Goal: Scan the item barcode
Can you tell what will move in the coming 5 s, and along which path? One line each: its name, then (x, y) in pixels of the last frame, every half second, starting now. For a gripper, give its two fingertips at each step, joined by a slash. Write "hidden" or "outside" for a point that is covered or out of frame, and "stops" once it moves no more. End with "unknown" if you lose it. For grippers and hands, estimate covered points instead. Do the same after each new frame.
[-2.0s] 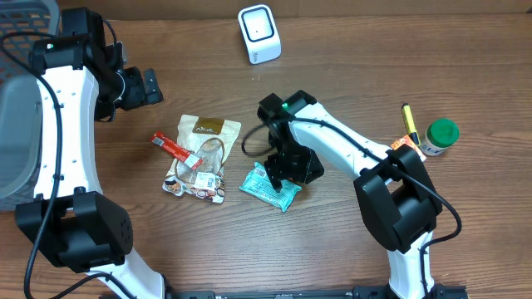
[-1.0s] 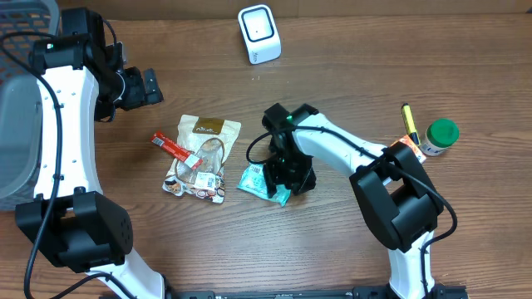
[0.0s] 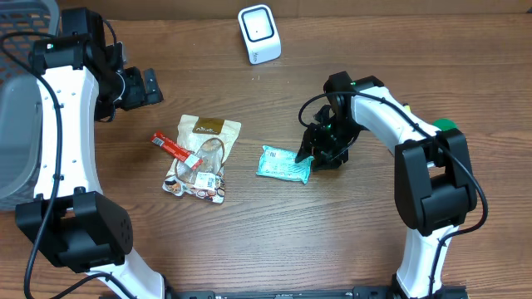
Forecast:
teal packet: (283, 164) (283, 164) (283, 164) (281, 164) (293, 163) (293, 163) (294, 161) (296, 158) (296, 146) (297, 139) (297, 114)
robot's right gripper: (297, 163)/(312, 169) (294, 167)/(310, 175) (292, 168)/(306, 176) (295, 169)/(303, 174) (309, 142)/(324, 150) (304, 165)/(322, 173) (305, 162)/(322, 171) (310, 166)/(311, 166) (313, 136)/(314, 137) (315, 134)/(316, 134) (316, 109)/(316, 109)

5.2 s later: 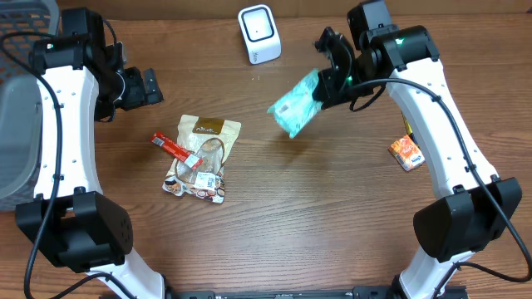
teal packet: (297, 104) (297, 48) (298, 2) hidden hidden hidden (269, 7) (264, 14) (262, 26) hidden hidden
robot's right gripper: (318, 95)/(318, 95) (333, 18)/(333, 17) outside outside (288, 0)/outside (283, 3)/(283, 3) (281, 10)/(281, 10) (267, 23)/(267, 23) (259, 42)/(259, 42) (257, 43)/(257, 43) (254, 37)/(255, 37)

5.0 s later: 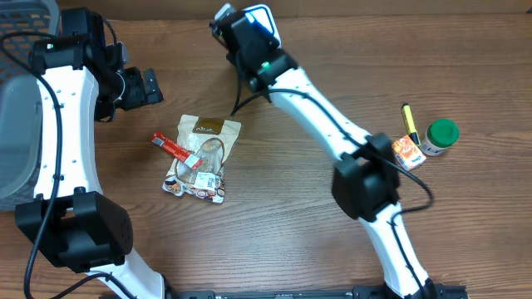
teal packet: hidden (303, 68) (350, 125) (361, 135) (379, 140) (397, 145) (407, 148) stops
yellow highlighter: (410, 123) hidden (410, 123) (410, 123) hidden hidden hidden hidden (428, 125) stops
small orange packet: (407, 153) hidden (407, 153) (407, 153) hidden hidden hidden (440, 165) stops
green-lidded jar: (440, 137) (440, 137) hidden (440, 137) hidden hidden hidden hidden (451, 138) stops
robot's right gripper: (254, 37)/(255, 37) (322, 70)/(322, 70) (364, 122)/(367, 121) (354, 102)/(376, 104) (317, 116)/(336, 119) (356, 137)/(377, 141) (370, 143)/(392, 147) (282, 115)/(300, 116) (188, 141)/(207, 130) (176, 160)/(193, 144) (188, 158)/(191, 155)

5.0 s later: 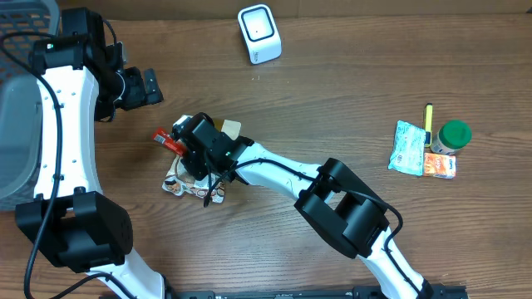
red stick sachet: (177, 148) (202, 140) (238, 134) (233, 143) (230, 160) (233, 174) (250, 170) (260, 173) (275, 176) (285, 177) (288, 179)
robot's right gripper: (188, 158)/(191, 155) (192, 145)/(192, 145) (244, 142)/(244, 142) (238, 149)/(238, 149) (231, 168)/(231, 168) (246, 182)/(246, 182) (260, 174)/(260, 174) (282, 182)/(282, 181) (300, 176)/(300, 176) (298, 167)/(299, 164) (298, 165)/(310, 152)

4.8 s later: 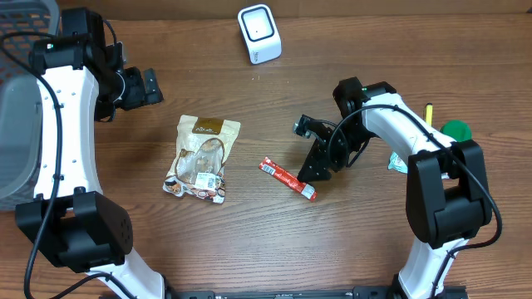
robot's right gripper: (300, 178)/(307, 162) (308, 169)/(320, 163) (303, 184)/(316, 176) (305, 183)/(316, 177) (306, 186)/(320, 179) (304, 190)/(318, 183) (303, 190)/(314, 186) (303, 191)/(309, 187) (296, 191)/(303, 187) (281, 193)/(313, 175) (298, 196)/(313, 188)

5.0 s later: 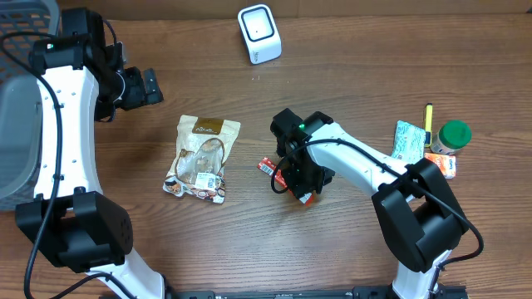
red stick sachet: (286, 181) (290, 179) (284, 137) (281, 116) (281, 101) (283, 80) hidden (286, 4) (281, 10) (278, 22) (272, 25)
robot's right gripper: (298, 196)/(313, 188) (301, 194)/(306, 192) (302, 168)/(302, 168) (297, 135)/(297, 135) (296, 135)/(296, 135) (305, 78)/(305, 78) (305, 10)/(307, 8) (294, 9)/(296, 7) (296, 20)/(297, 19) (294, 34)/(294, 33) (287, 36)/(287, 35)

